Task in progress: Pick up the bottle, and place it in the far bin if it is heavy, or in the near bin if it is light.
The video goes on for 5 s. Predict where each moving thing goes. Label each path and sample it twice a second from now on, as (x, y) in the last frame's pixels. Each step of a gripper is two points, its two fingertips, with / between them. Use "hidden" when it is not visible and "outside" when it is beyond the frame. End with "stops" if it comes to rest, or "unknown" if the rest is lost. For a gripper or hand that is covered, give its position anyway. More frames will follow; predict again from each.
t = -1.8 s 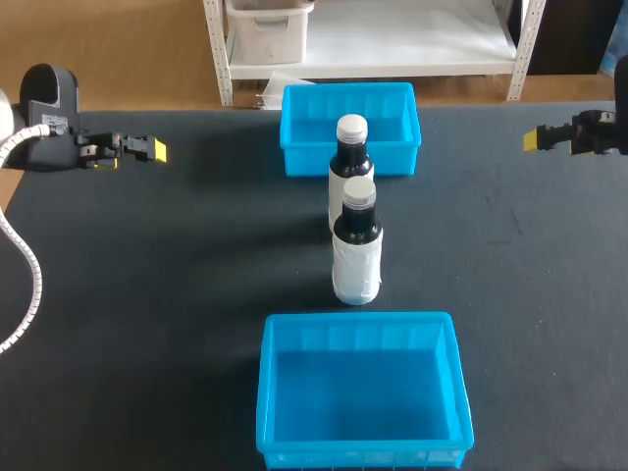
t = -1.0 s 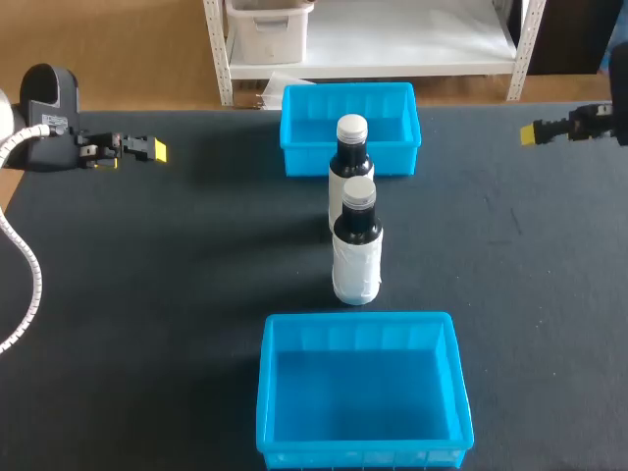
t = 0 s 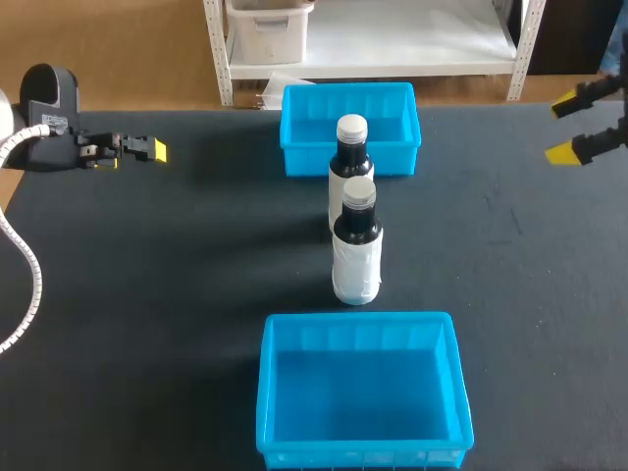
robot's right gripper: (549, 155)/(554, 114) (510, 192)/(487, 148) (460, 207)/(440, 167) (416, 229)/(405, 186) (384, 233)/(375, 191) (357, 235)/(351, 193) (350, 238)/(345, 195) (350, 236)/(346, 199) (349, 227)/(346, 206) (349, 231)/(345, 207) (351, 242)/(346, 199)

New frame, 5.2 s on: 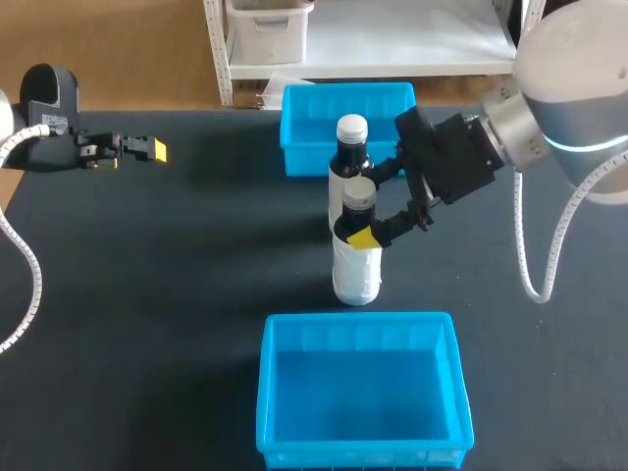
dark bottle with white label and cap: (357, 242) (357, 243) (357, 244) (359, 239) (361, 235) (417, 204) (474, 174) (518, 157) (529, 140) (499, 103) (438, 82)
robot's right gripper: (351, 242)/(346, 199) (349, 234)/(345, 208) (348, 230)/(345, 209) (348, 230)/(345, 209) (351, 218)/(348, 197) (390, 184)/(387, 163) (469, 142)/(467, 121) (516, 137)/(514, 117) (537, 123)/(535, 104) (494, 68)/(494, 50) (430, 38)/(429, 21)

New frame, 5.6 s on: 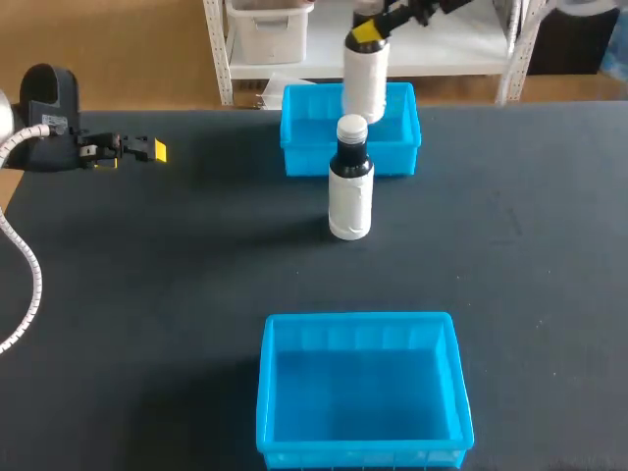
dark bottle with white label and cap: (366, 57) (334, 76) (329, 83) (324, 91) (322, 95) stops
robot's right gripper: (355, 36)/(356, 20) (321, 55)/(323, 39) (308, 67)/(312, 52) (309, 71)/(315, 57) (309, 76)/(316, 62) (312, 79)/(326, 54) (378, 73)/(387, 47) (456, 71)/(452, 45) (465, 89)/(455, 65) (447, 128)/(436, 103) (422, 146)/(419, 113)

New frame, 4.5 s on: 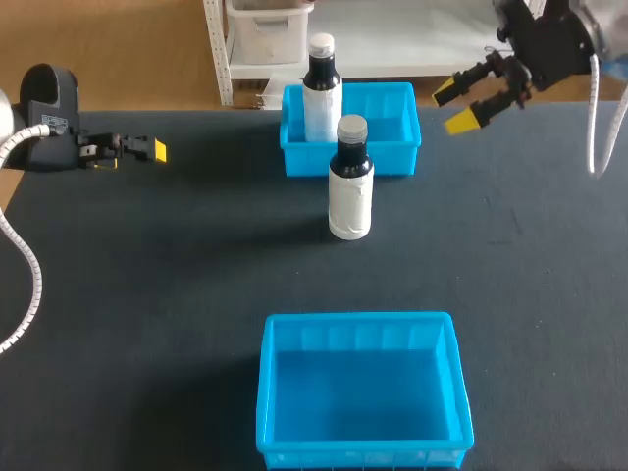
robot's right gripper: (447, 128)/(436, 103) (422, 146)/(419, 113) (390, 159)/(391, 122) (371, 166)/(368, 130) (357, 169)/(354, 134) (346, 173)/(344, 138) (342, 169)/(340, 142) (341, 165)/(339, 146) (341, 163)/(340, 144) stops

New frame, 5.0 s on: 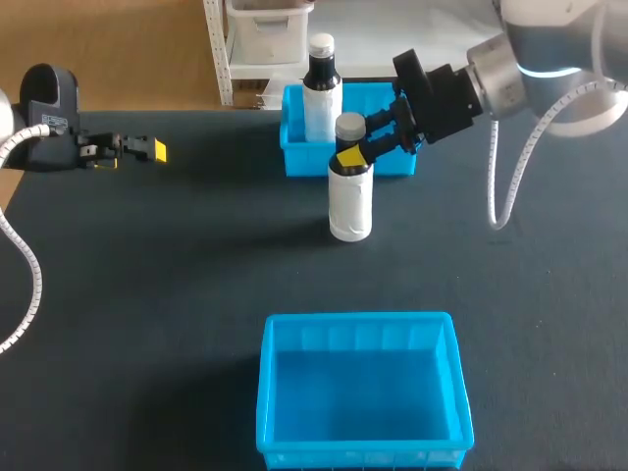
dark bottle with white label and cap: (350, 179) (357, 168) (376, 140) (417, 113) (459, 88) (473, 57) (456, 37) (428, 34) (409, 42) (397, 56) (385, 69)
robot's right gripper: (339, 159)/(338, 144) (347, 146)/(345, 130) (365, 117)/(365, 101) (403, 88)/(404, 71) (452, 65)/(453, 48) (467, 33)/(470, 16) (451, 12)/outside (416, 10)/outside (396, 19)/(398, 4) (380, 37)/(382, 23) (371, 49)/(374, 35)

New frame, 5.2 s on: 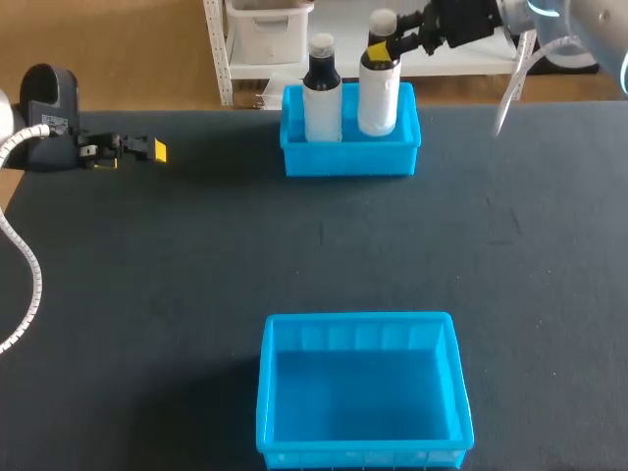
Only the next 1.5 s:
dark bottle with white label and cap: (380, 75) (376, 83) (374, 89) (373, 94)
robot's right gripper: (369, 54)/(372, 40) (366, 62)/(370, 49) (364, 69)/(368, 56) (361, 76)/(365, 62)

